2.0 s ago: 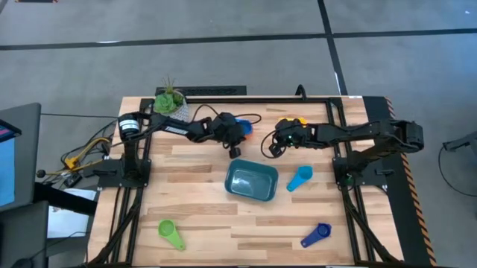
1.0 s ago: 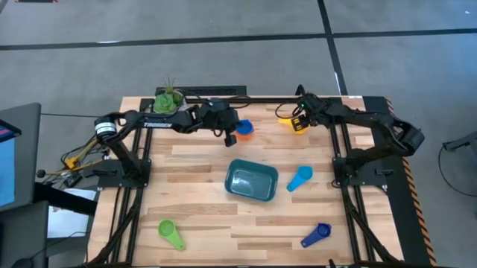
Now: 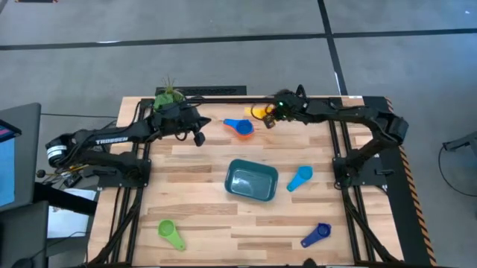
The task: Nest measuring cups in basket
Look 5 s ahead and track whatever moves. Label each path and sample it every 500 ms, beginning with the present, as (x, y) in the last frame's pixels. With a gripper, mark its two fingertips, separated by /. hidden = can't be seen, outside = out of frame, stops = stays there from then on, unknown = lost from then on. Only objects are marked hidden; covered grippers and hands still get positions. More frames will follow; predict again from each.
yellow measuring cup: (262, 114) (250, 119) (238, 124) (240, 126) (241, 127) (240, 128) (239, 127) (238, 125) (238, 124) stops
robot's left gripper: (211, 119)/(211, 119) (209, 122)/(209, 122) (208, 124)/(208, 124) (206, 126)/(206, 126) (213, 133)/(213, 133) (226, 136)/(226, 136) (224, 126)/(224, 126) (224, 122)/(224, 122) (223, 126)/(223, 126) (223, 118)/(223, 118) (224, 129)/(224, 129)
robot's right gripper: (271, 112)/(272, 111) (250, 118)/(251, 117) (247, 121)/(249, 120) (245, 123)/(251, 120) (246, 126)/(250, 123) (255, 112)/(256, 111) (254, 119)/(255, 118) (252, 123)/(253, 123) (254, 122)/(254, 122) (254, 124)/(254, 124) (253, 126)/(253, 126)

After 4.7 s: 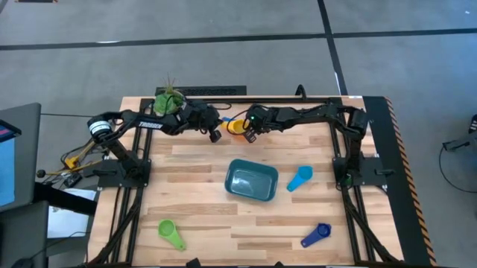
robot's left gripper: (223, 121)/(223, 121) (223, 130)/(223, 130) (225, 128)/(225, 128) (223, 131)/(223, 131) (223, 120)/(223, 120) (222, 124)/(222, 124) (223, 119)/(223, 119) (222, 124)/(222, 124) (223, 118)/(223, 118) stops
robot's right gripper: (253, 127)/(254, 126) (253, 126)/(253, 126) (254, 124)/(254, 124) (253, 124)/(254, 124) (253, 125)/(254, 124) (249, 116)/(249, 116) (240, 112)/(240, 112) (240, 119)/(240, 118) (239, 122)/(239, 122) stops

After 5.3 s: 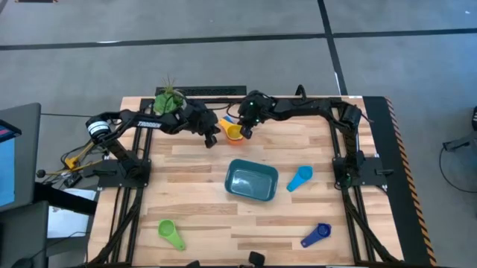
orange measuring cup: (233, 133) (230, 137) (230, 138) (230, 138) (241, 133) (244, 131) stops
yellow measuring cup: (232, 130) (230, 134) (230, 135) (230, 134) (241, 127) stops
robot's left gripper: (221, 130)/(221, 130) (221, 124)/(221, 124) (216, 127)/(216, 127) (222, 143)/(222, 143) (237, 135)/(237, 135) (217, 151)/(217, 151) (212, 164)/(212, 164) (224, 161)/(225, 165) (231, 154)/(234, 161) stops
robot's right gripper: (237, 125)/(237, 125) (235, 129)/(235, 129) (236, 125)/(236, 125) (244, 124)/(244, 124) (250, 129)/(250, 128) (258, 138)/(258, 138) (263, 154)/(264, 152) (293, 162)/(295, 158) (300, 166)/(302, 160) (302, 171)/(304, 165) (303, 167)/(306, 162)

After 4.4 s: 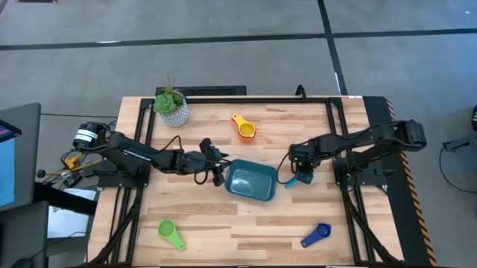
light blue measuring cup: (300, 177) (302, 182) (304, 186) (303, 186) (303, 186) (303, 186) (303, 186) (303, 186) (304, 183) (297, 164) (273, 130)
robot's right gripper: (302, 171)/(305, 165) (302, 167)/(304, 162) (305, 172)/(308, 166) (316, 177)/(319, 172) (312, 181)/(318, 173) (313, 180)/(318, 173) (311, 181)/(315, 176) (311, 182)/(317, 175) (313, 180)/(314, 179) (311, 162)/(312, 162) (279, 125)/(279, 125)

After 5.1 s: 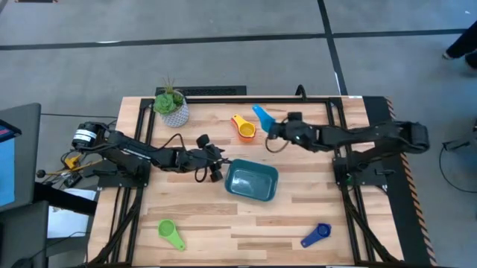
light blue measuring cup: (267, 121) (253, 125) (259, 130) (286, 150) (292, 162) stops
green measuring cup: (170, 233) (170, 233) (170, 233) (170, 233) (170, 233) (170, 231) (170, 228) (170, 230) (170, 237) (169, 243) (170, 243)
robot's left gripper: (226, 150)/(228, 157) (224, 152)/(226, 159) (223, 155)/(225, 162) (214, 165)/(216, 172) (201, 183)/(202, 191) (177, 211)/(177, 219) (167, 219)/(168, 223) (179, 205)/(179, 205) (168, 221)/(168, 225) (163, 233)/(164, 241) (164, 233)/(165, 239)
robot's right gripper: (272, 123)/(273, 123) (258, 127)/(259, 127) (263, 130)/(263, 130) (298, 151)/(299, 151) (300, 163)/(303, 162) (293, 163)/(303, 159) (284, 160)/(293, 154) (281, 159)/(290, 153) (281, 159)/(290, 152) (280, 160)/(290, 153) (280, 164)/(289, 156)

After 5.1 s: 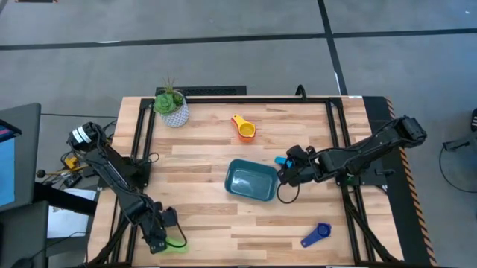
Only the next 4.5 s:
green measuring cup: (170, 243) (184, 233) (221, 187) (240, 153) (247, 153) (248, 153) (258, 165) (262, 172) (261, 171) (260, 168)
robot's left gripper: (164, 234)/(165, 238) (178, 224)/(178, 224) (219, 175)/(219, 175) (233, 148)/(233, 148) (237, 148)/(237, 148) (239, 150)/(239, 150) (245, 164)/(245, 167) (250, 151)/(251, 160) (257, 154)/(257, 162) (257, 153)/(257, 154)
robot's right gripper: (280, 163)/(289, 156) (268, 169)/(275, 160) (269, 163)/(277, 154) (261, 163)/(268, 152) (253, 158)/(259, 146) (249, 149)/(251, 145) (256, 163)/(256, 162) (258, 172)/(258, 172) (257, 171)/(257, 171) (256, 168)/(256, 167)

